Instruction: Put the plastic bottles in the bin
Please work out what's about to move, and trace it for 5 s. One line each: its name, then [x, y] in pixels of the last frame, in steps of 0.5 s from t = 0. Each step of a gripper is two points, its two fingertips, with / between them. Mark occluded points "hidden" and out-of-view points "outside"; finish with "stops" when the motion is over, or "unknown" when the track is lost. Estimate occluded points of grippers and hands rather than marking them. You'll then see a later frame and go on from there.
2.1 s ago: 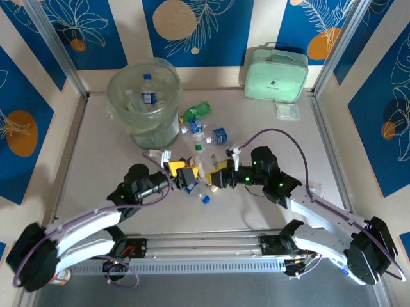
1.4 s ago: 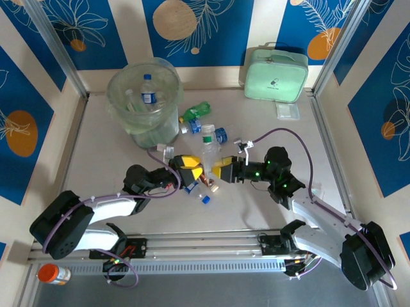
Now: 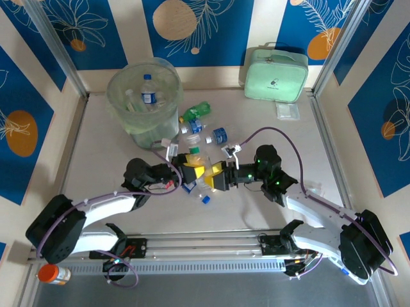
clear bottle with green label and white cap: [201, 162] [178, 133] [150, 91] hidden hidden hidden hidden [149, 106] stops
robot's left gripper: [205, 161]/[204, 168] [179, 121]/[187, 125] [144, 71]/[157, 66] [133, 98]/[145, 93] [141, 110]/[153, 106] [137, 112]/[157, 105] [130, 105]/[151, 96] [131, 127]/[155, 121] [142, 158]/[164, 156] [139, 160]/[160, 157] [137, 164]/[157, 161]
robot's right gripper: [205, 178]/[206, 172] [211, 171]/[221, 161] [207, 175]/[220, 166] [213, 166]/[230, 159] [214, 167]/[232, 159] [215, 166]/[232, 159] [215, 166]/[233, 159] [215, 166]/[232, 159] [210, 169]/[227, 161] [195, 179]/[210, 168] [198, 180]/[210, 171]

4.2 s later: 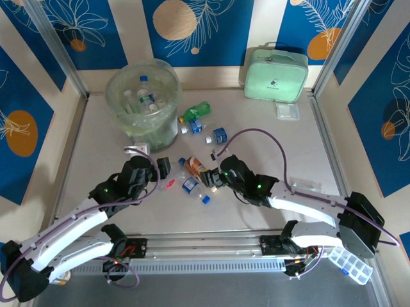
brown bottle with cream cap: [200, 173] [199, 172] [199, 172] [198, 172] [200, 171] [201, 171] [198, 173] [193, 175] [187, 175] [183, 174] [177, 165]
robot's left gripper: [143, 160]/[164, 159] [138, 164]/[158, 161] [133, 164]/[153, 160] [130, 165]/[149, 160] [130, 165]/[149, 160] [137, 164]/[158, 162] [168, 162]/[184, 170] [185, 163]/[194, 171] [188, 163]/[192, 169] [183, 163]/[188, 169] [174, 158]/[182, 163]
robot's right gripper: [205, 171]/[221, 162] [193, 181]/[206, 171] [194, 178]/[206, 169] [194, 175]/[206, 168] [196, 174]/[205, 169] [198, 172]/[206, 167] [196, 176]/[202, 170] [191, 180]/[197, 173] [190, 180]/[196, 172] [187, 184]/[198, 169] [191, 181]/[205, 165]

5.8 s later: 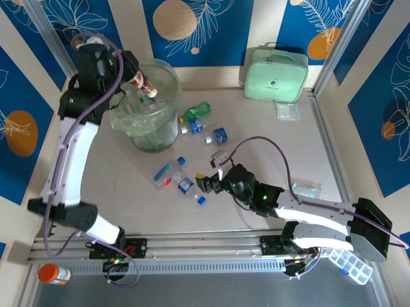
brown bottle with cream cap: [136, 78] [141, 95] [146, 99] [152, 98] [157, 95] [160, 95] stops
robot's left gripper: [119, 66]/[131, 58] [129, 89]/[138, 82] [138, 96]/[147, 89] [140, 99]/[154, 87] [128, 100]/[144, 88] [140, 136]/[159, 130] [151, 161]/[169, 159] [144, 159]/[162, 156] [141, 161]/[159, 157] stops
robot's right gripper: [199, 174]/[217, 161] [198, 174]/[215, 161] [198, 173]/[215, 161] [198, 173]/[216, 161] [198, 173]/[216, 161] [198, 173]/[216, 161] [196, 171]/[213, 160] [193, 175]/[208, 165] [185, 187]/[198, 174] [186, 198]/[198, 186] [188, 195]/[196, 187]

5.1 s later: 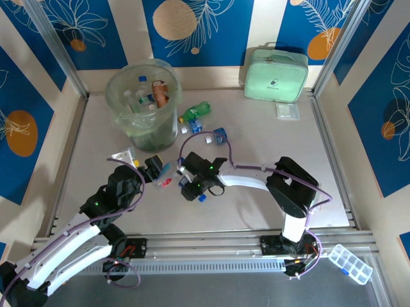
clear bottle with dark blue label and blue cap: [188, 184] [187, 183] [192, 177] [197, 171] [194, 172] [190, 174] [171, 164] [146, 124] [130, 82] [137, 86] [145, 91]
robot's left gripper: [138, 161]/[156, 156] [159, 160]/[177, 161] [175, 159]/[187, 163] [193, 163]/[196, 169] [193, 164]/[197, 171] [192, 164]/[195, 170] [177, 158]/[182, 163] [132, 108]/[144, 104] [120, 67]/[131, 59] [141, 90]/[151, 84] [144, 93]/[158, 84]
robot's right gripper: [188, 194]/[196, 186] [187, 191]/[194, 182] [189, 186]/[196, 177] [195, 178]/[201, 170] [189, 187]/[194, 179] [187, 188]/[193, 177] [188, 190]/[200, 171] [194, 179]/[211, 163] [199, 173]/[218, 160] [194, 176]/[214, 162] [193, 178]/[212, 162]

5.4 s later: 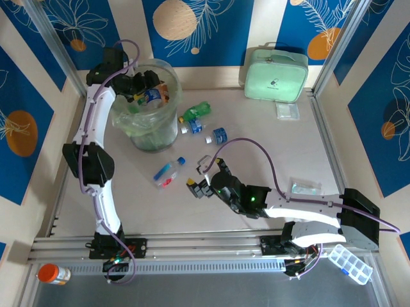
clear bottle with red and light blue label: [168, 173] [168, 173] [168, 173] [168, 173] [168, 174] [171, 175] [171, 174] [171, 173] [170, 159] [167, 135] [155, 106]
robot's left gripper: [142, 94]/[157, 84] [131, 102]/[152, 97] [146, 153]/[168, 154] [156, 165]/[177, 171] [157, 169]/[178, 174] [164, 174]/[178, 176] [167, 173]/[176, 175] [167, 173]/[175, 174] [167, 165]/[175, 166] [163, 138]/[172, 139] [151, 100]/[159, 98]
robot's right gripper: [192, 178]/[211, 162] [193, 175]/[213, 160] [199, 169]/[219, 156] [201, 169]/[221, 156] [201, 170]/[220, 158] [200, 171]/[220, 159] [200, 171]/[220, 159] [200, 171]/[220, 159] [204, 169]/[224, 157] stops

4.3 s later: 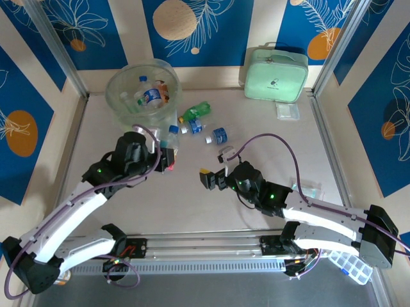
clear bottle with red and light blue label: [169, 148] [163, 115] [144, 93] [134, 93] [134, 102] hidden hidden hidden [129, 112] stops
robot's left gripper: [165, 151]/[173, 152] [158, 117]/[167, 116] [138, 86]/[146, 83] [126, 96]/[134, 93] [127, 107]/[143, 101] [126, 107]/[146, 99] [131, 108]/[154, 103] [140, 121]/[163, 120] [156, 156]/[176, 159] [151, 166]/[170, 167] [140, 169]/[158, 166]
robot's right gripper: [204, 169]/[224, 157] [204, 169]/[224, 157] [203, 170]/[223, 158] [202, 173]/[221, 161] [200, 173]/[220, 161] [200, 173]/[220, 161] [201, 173]/[220, 161] [202, 171]/[221, 160] [204, 168]/[224, 158] [219, 143]/[235, 147] [225, 117]/[239, 134]

